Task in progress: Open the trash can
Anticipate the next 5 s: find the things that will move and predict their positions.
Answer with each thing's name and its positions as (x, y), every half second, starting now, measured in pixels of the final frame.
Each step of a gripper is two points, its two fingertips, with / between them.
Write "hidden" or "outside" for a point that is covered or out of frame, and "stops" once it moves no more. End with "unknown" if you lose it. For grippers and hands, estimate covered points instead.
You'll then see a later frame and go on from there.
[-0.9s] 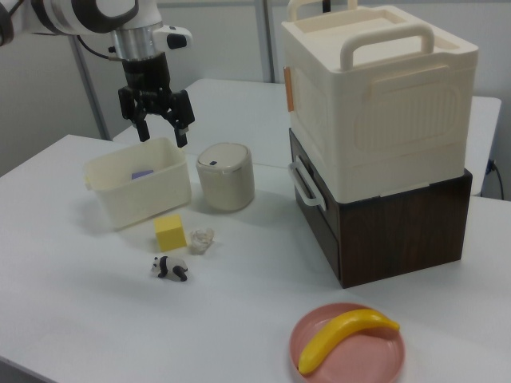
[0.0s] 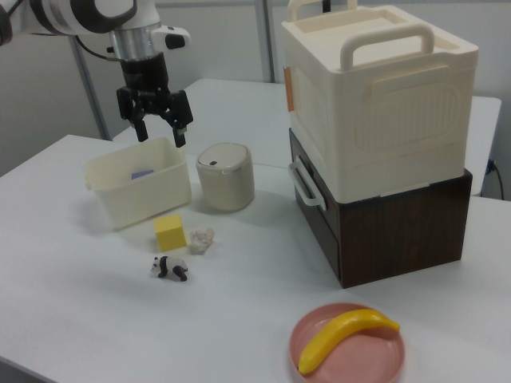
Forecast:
gripper: (181, 145)/(147, 141) (181, 146)/(147, 142) (182, 147)/(150, 143) (178, 146)/(172, 145) (200, 137)/(200, 137) (219, 141)/(218, 141) (217, 154)/(217, 153) (217, 162)/(217, 162) (214, 147)/(214, 147) (203, 123)/(200, 122) (188, 140)/(157, 135)

